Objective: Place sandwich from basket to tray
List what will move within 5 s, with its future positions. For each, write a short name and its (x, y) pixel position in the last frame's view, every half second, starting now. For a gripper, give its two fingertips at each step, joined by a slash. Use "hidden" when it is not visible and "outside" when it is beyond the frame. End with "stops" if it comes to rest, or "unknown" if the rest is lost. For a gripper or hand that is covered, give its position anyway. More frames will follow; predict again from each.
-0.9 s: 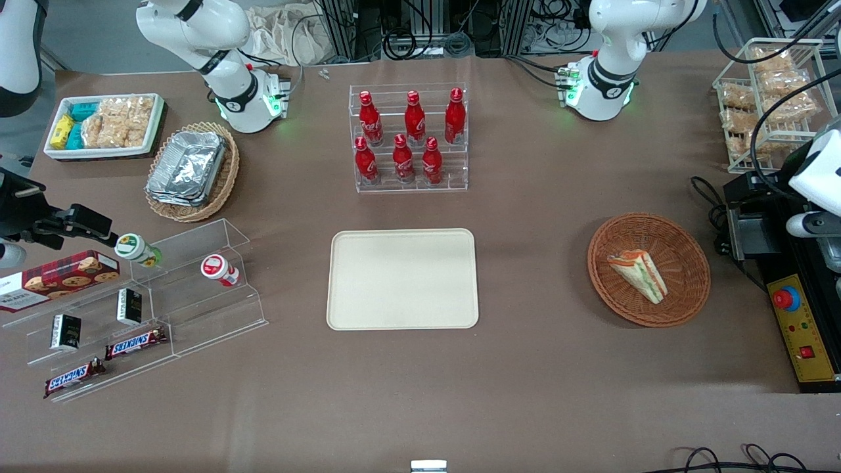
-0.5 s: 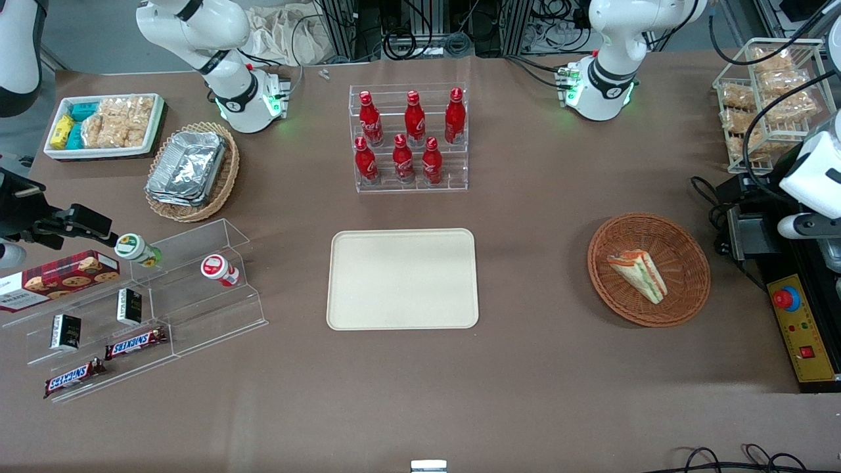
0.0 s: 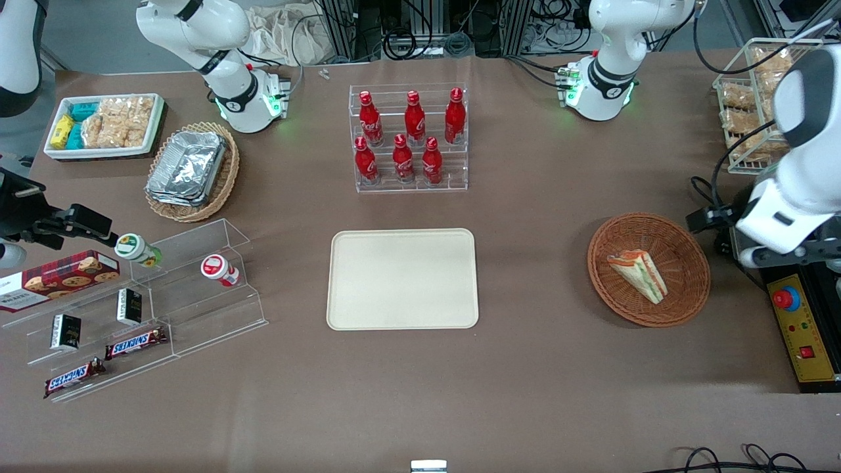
wrapped triangular sandwich: (639, 275) (639, 275) (639, 275) (639, 275) (639, 275) (642, 275) (678, 249) (673, 232) (583, 228) (495, 249) (460, 265)
gripper: (694, 231)/(745, 224) (654, 251)/(694, 238) (638, 264)/(671, 248) (635, 275)/(666, 259) (628, 279)/(656, 263) (640, 279)/(649, 273) (678, 252)/(686, 247) (680, 231)/(687, 228) (582, 219)/(589, 218) (491, 243)/(498, 243) (451, 263)/(456, 264)

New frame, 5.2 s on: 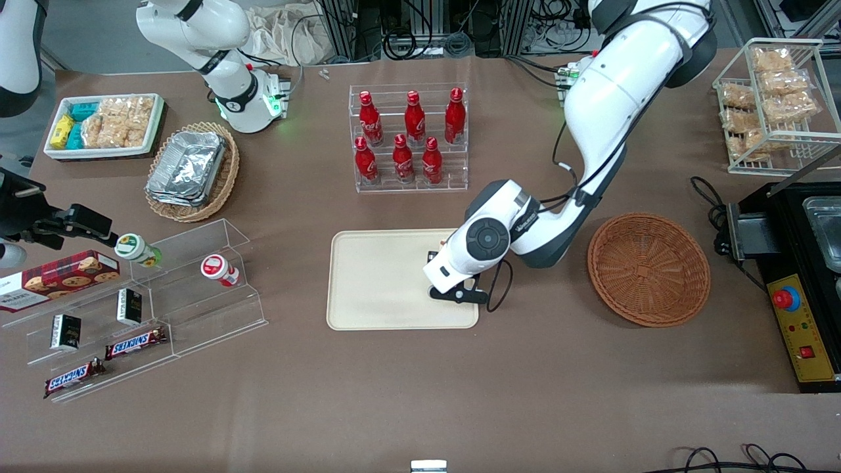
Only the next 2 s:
gripper: (446, 267)/(452, 268) (446, 272)/(466, 272) (508, 257)/(552, 255) (622, 245)/(673, 241) (691, 232)/(745, 220)

